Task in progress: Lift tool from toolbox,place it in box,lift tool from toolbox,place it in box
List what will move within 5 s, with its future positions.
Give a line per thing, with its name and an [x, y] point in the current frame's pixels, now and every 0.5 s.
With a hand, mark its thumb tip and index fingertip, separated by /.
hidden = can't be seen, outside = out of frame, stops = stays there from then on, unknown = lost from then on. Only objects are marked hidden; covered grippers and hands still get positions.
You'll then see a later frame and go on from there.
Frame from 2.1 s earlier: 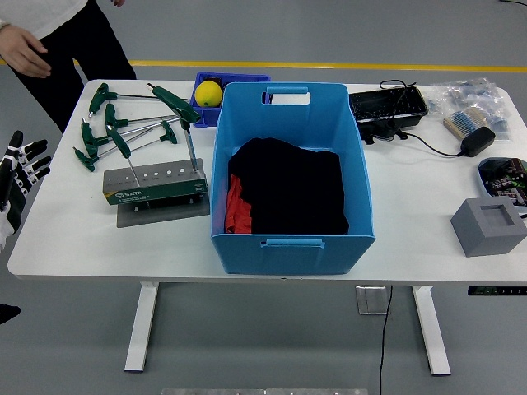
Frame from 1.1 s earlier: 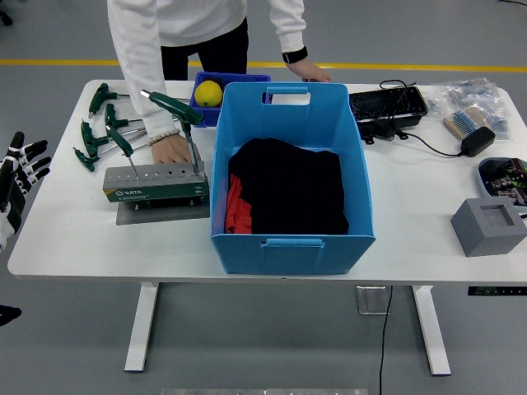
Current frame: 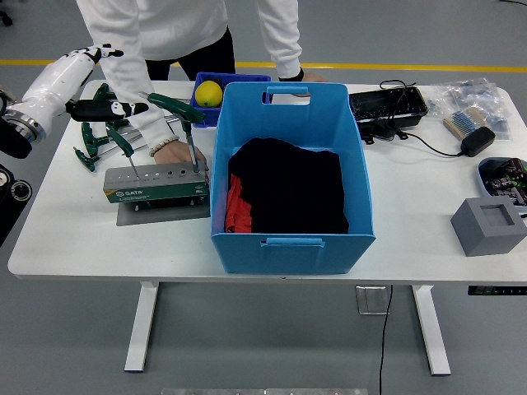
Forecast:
large green T-handle hex key: [181, 124] [181, 124] [181, 124] [181, 124] [181, 124] [182, 125] [184, 125] [188, 118] [192, 109] [196, 105] [199, 79]
small green T-handle hex key: [124, 150] [124, 150] [124, 150] [124, 150] [124, 150] [125, 150] [126, 150] [131, 149] [143, 150] stops
grey and green metal tool rack: [158, 193] [158, 193] [158, 193] [158, 193] [158, 193] [158, 193] [159, 192] [163, 192] [171, 193] stops
white and black robot hand: [147, 107]/[123, 53] [214, 122]/[195, 64] [217, 152]/[211, 101] [203, 152]/[188, 108] [199, 149]/[181, 114] [200, 145]/[178, 115] [202, 144]/[174, 118] [206, 130]/[172, 106] [210, 114]/[175, 91] [209, 103]/[182, 84] [214, 77]/[185, 56]

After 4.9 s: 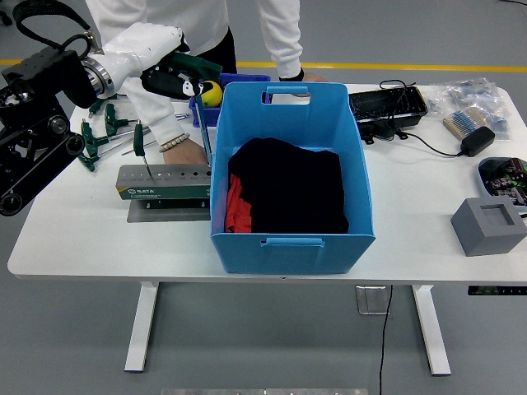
large green T-handle hex key: [196, 89] [212, 39] [270, 82] [279, 152] [300, 176] [311, 178] stops
white and black robot hand: [211, 86]/[182, 66] [226, 37]/[198, 15] [287, 84]/[260, 56] [292, 156]/[274, 131] [307, 171]/[305, 145] [297, 122]/[300, 70] [224, 83]/[210, 26] [137, 81]/[110, 52] [91, 105]/[83, 108] [94, 126]/[116, 145] [108, 138]/[137, 158]
human hand on the left: [212, 169]/[200, 176] [212, 166]/[200, 174] [182, 161]/[165, 168] [181, 161]/[164, 168] [179, 162]/[161, 168] [176, 163]/[158, 168] stops

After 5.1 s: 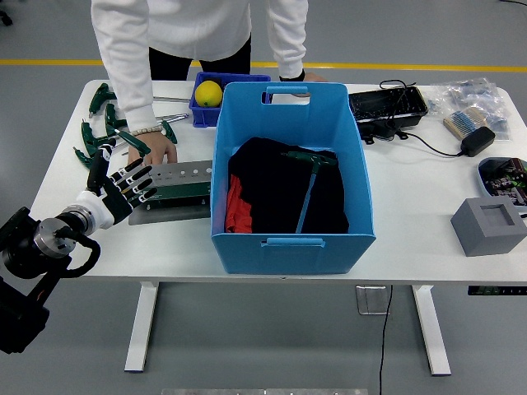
small green T-handle hex key: [138, 151] [141, 151] [141, 150] [141, 149] [139, 138] [151, 107] [218, 104] [268, 148] [262, 200] [269, 200] [291, 186]
white and black robot hand: [111, 141]/[142, 160] [107, 135]/[137, 156] [105, 127]/[137, 149] [117, 122]/[145, 146] [115, 104]/[151, 127] [120, 67]/[163, 94] [200, 59]/[228, 92] [281, 98]/[278, 128] [296, 134]/[273, 144] [230, 114]/[223, 113] [95, 116]/[115, 128]
human hand on the left: [174, 163]/[156, 168] [175, 162]/[158, 168] [175, 162]/[158, 168] [174, 162]/[158, 168] [171, 162]/[158, 166] [140, 139]/[127, 146] outside outside outside outside outside
human hand on the right: [303, 89]/[326, 89] [303, 89]/[326, 89] [303, 89]/[326, 89] [303, 89]/[326, 89] [302, 88]/[325, 89] [300, 84]/[322, 86] [256, 58]/[271, 63] [179, 35]/[190, 40] [128, 35]/[140, 38] outside outside

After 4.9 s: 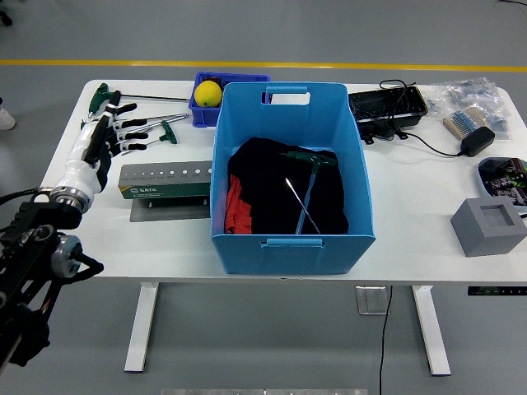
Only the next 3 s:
white and black robot hand: [118, 92]/[136, 105] [6, 209]/[31, 217] [0, 165]/[8, 167] [0, 150]/[13, 148] [0, 145]/[11, 137] [0, 147]/[2, 135] [0, 148]/[0, 134]

